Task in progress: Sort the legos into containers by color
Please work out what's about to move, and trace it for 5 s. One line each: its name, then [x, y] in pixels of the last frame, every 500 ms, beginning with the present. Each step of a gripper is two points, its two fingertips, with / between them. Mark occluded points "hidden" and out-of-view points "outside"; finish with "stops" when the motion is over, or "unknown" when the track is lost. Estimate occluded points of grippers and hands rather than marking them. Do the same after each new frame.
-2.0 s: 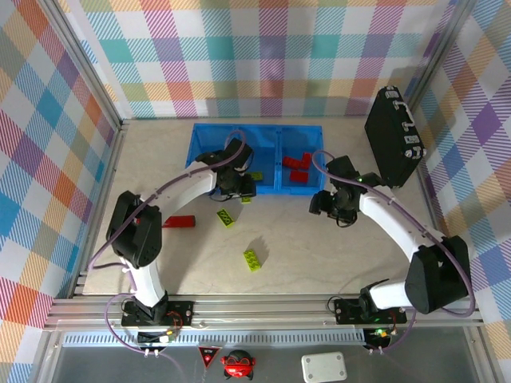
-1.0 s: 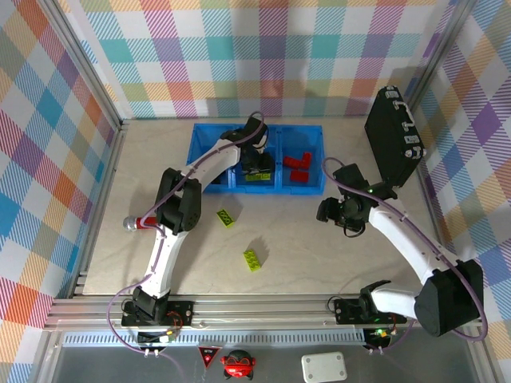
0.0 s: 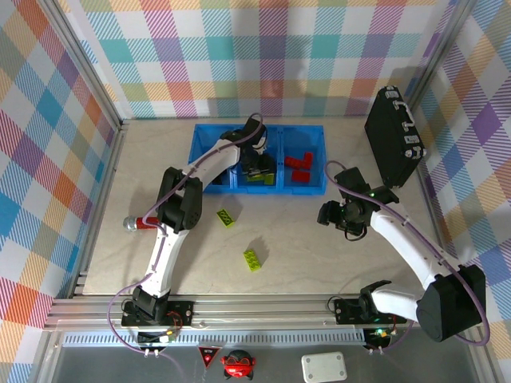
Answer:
lime green lego brick: [226, 218] [226, 218] [226, 218] [226, 218] [226, 218] [226, 218] [227, 219] [234, 211] [242, 191] [249, 172] [251, 165]
robot's left gripper: [263, 174]/[272, 173] [250, 168]/[261, 167] [214, 192]/[225, 191] [177, 199]/[188, 196] [172, 208]/[183, 205] stops
robot's right gripper: [324, 221]/[343, 227] [308, 219]/[328, 222] [279, 222]/[298, 221] [245, 227]/[263, 222] [223, 222]/[239, 216] [224, 224]/[236, 219] [226, 224]/[235, 220] [232, 218]/[241, 215] [235, 199]/[245, 197] [245, 176]/[254, 176] [244, 163]/[252, 165]

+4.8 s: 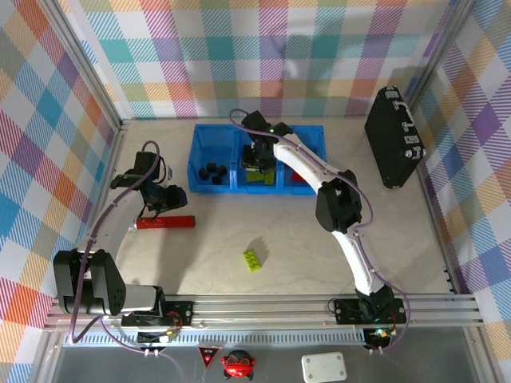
robot's right gripper: [246, 166]/[254, 167] [242, 165]/[250, 166] [242, 165]/[253, 167] [243, 160]/[254, 162] [252, 169]/[264, 170] [255, 199]/[267, 197] [245, 236]/[258, 233] [248, 255]/[261, 252] [243, 262]/[257, 258] [244, 262]/[256, 259] [246, 261]/[261, 257]

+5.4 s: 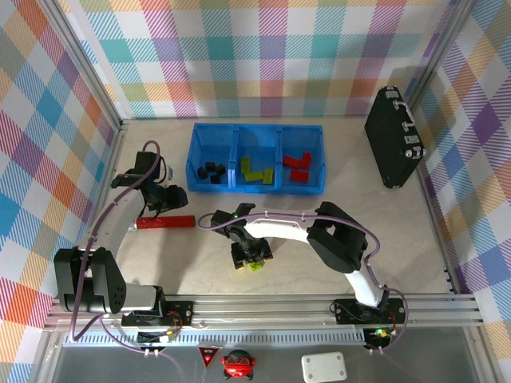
lime green lego brick: [252, 260] [251, 261] [249, 246] [248, 213] [252, 189] [255, 165] stops
robot's left gripper: [172, 205]/[183, 202] [172, 205]/[183, 202] [172, 205]/[183, 202] [176, 197]/[187, 194] [176, 185]/[189, 184] [177, 183]/[190, 183] [178, 183]/[191, 184] [178, 182]/[191, 183] [171, 181]/[187, 182] [146, 186]/[175, 181] [131, 200]/[158, 186]
robot's right gripper: [244, 266]/[263, 260] [247, 265]/[257, 262] [244, 251]/[254, 248] [244, 204]/[255, 203] [252, 171]/[263, 170] [253, 162]/[262, 161] [251, 160]/[261, 160] [251, 156]/[262, 156] [263, 156]/[277, 156] [303, 187]/[332, 184] [350, 202]/[378, 204]

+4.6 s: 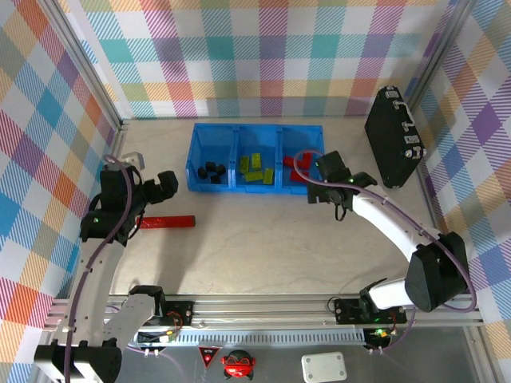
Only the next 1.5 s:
robot's left gripper: [139, 186]/[169, 177] [131, 205]/[158, 192] [146, 201]/[174, 196] [159, 190]/[187, 190]
robot's right gripper: [316, 192]/[346, 190] [349, 202]/[378, 204] [339, 184]/[367, 184] [335, 183]/[363, 182]

